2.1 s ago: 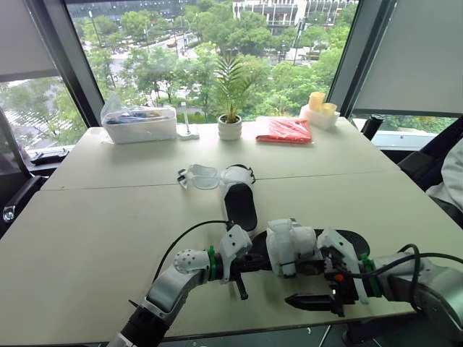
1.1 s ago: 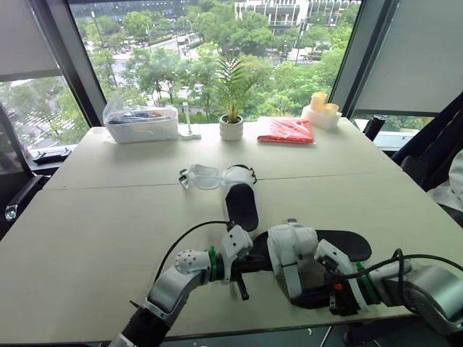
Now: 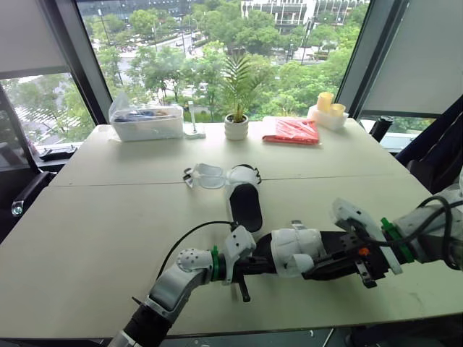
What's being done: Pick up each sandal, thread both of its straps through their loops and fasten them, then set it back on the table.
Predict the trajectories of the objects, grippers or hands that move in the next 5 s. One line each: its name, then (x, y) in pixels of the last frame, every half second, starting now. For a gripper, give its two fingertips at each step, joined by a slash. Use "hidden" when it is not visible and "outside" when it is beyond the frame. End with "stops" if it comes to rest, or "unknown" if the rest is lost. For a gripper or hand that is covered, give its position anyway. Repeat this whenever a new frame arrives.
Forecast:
right gripper: (303, 277)/(303, 273) (284, 246)/(284, 242) (279, 250)/(274, 242) (274, 255)/(265, 241) (265, 261)/(255, 245) (261, 263)/(251, 250) (256, 257)/(249, 248) (257, 256)/(251, 247) (258, 256)/(252, 247) (262, 245)/(257, 238) (267, 228)/(265, 223)

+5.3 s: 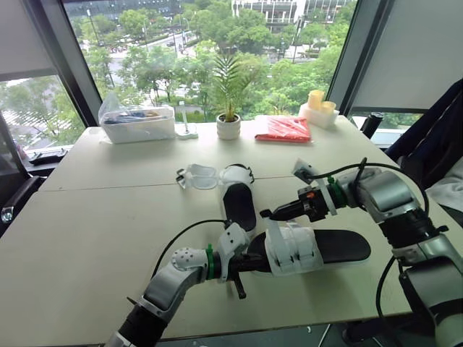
white sandal with black footbed: (305, 249) (305, 248) (305, 247) (306, 247) (303, 247) (299, 246) (299, 246) (299, 245) (308, 233) (320, 218) (332, 202)
left gripper: (275, 264)/(275, 267) (274, 266)/(274, 269) (273, 268)/(273, 270) (273, 268)/(273, 271) (260, 244)/(260, 247) (245, 220)/(245, 223) (237, 219)/(237, 222) (228, 217)/(228, 220) (226, 214)/(226, 217) (225, 211)/(225, 214) (224, 207)/(224, 210)
right gripper: (270, 218)/(270, 215) (274, 218)/(273, 216) (278, 218)/(279, 213) (285, 211)/(289, 198) (300, 210)/(305, 213) (311, 212)/(315, 231) (294, 222)/(297, 234) (277, 233)/(279, 237) (288, 219)/(287, 222) (306, 199)/(303, 203) (323, 179)/(318, 184)

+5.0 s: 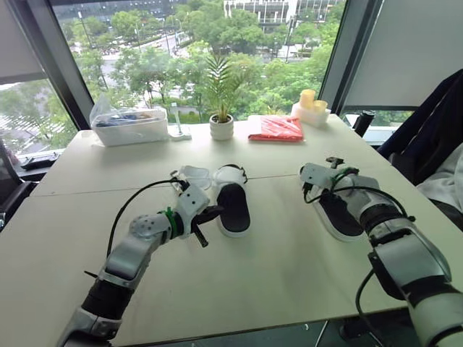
white sandal with black footbed: (332, 202) (339, 205) (343, 205) (344, 205) (344, 205) (345, 205) (345, 206) (344, 206) (341, 205) stops
white sandal with black footbed: (225, 197) (232, 197) (235, 196) (235, 194) (247, 194) (247, 214) (244, 239) (240, 259) (237, 258) stops
left gripper: (224, 207)/(224, 210) (219, 184)/(220, 192) (229, 165)/(233, 176) (236, 166)/(239, 175) (250, 169)/(250, 175) (259, 191)/(258, 197) (266, 218)/(263, 224) (264, 231)/(260, 238) (229, 189)/(224, 197) (193, 148)/(188, 156) (162, 132)/(163, 142)
right gripper: (323, 179)/(318, 184) (315, 219)/(316, 207) (299, 244)/(313, 214) (297, 243)/(313, 215) (309, 234)/(328, 207) (315, 229)/(334, 202) (319, 226)/(338, 199) (321, 225)/(339, 197) (315, 235)/(328, 205) (309, 245)/(317, 213) (303, 253)/(309, 228)

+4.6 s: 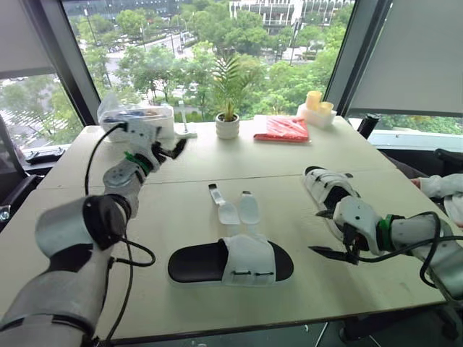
left gripper: (186, 140)/(181, 148) (171, 135)/(172, 144) (202, 156)/(201, 160) (209, 178)/(207, 182) (220, 187)/(215, 197) (231, 197)/(223, 211) (238, 190)/(232, 201) (245, 179)/(243, 184) (256, 230)/(254, 232) (249, 247)/(246, 263) (229, 216)/(225, 254)
right gripper: (308, 247)/(315, 215) (300, 250)/(306, 230) (286, 246)/(287, 247) (275, 256)/(276, 260) (272, 258)/(274, 262) (270, 260)/(271, 263) stops

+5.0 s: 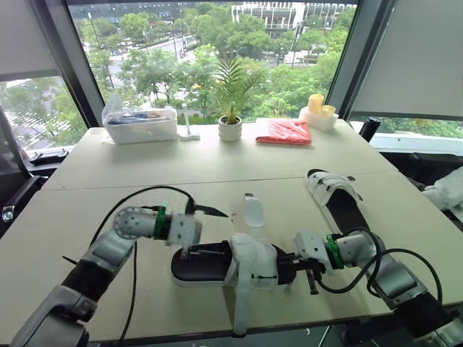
left gripper: (229, 216)/(225, 254) (215, 326)/(216, 301) (247, 319)/(244, 305) (254, 285)/(251, 280) (254, 248)/(252, 247) (251, 237)/(250, 236) (250, 242)/(248, 241) (253, 241)/(252, 239) (250, 245)/(249, 243) (249, 249)/(248, 247) (253, 262)/(251, 259)

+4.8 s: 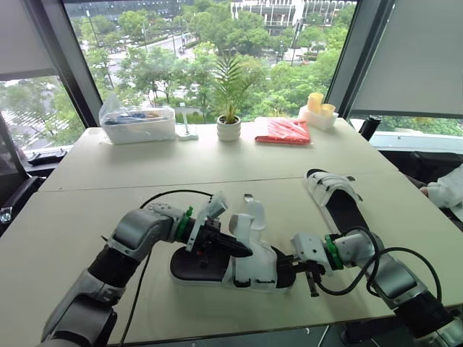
left gripper: (252, 254)/(251, 252) (253, 273)/(252, 270) (237, 307)/(234, 270) (244, 311)/(239, 280) (252, 315)/(245, 290) (229, 327)/(228, 323) (221, 298)/(221, 294) (243, 258)/(242, 254) (256, 244)/(256, 240) (258, 246)/(259, 242) (259, 242)/(257, 233)

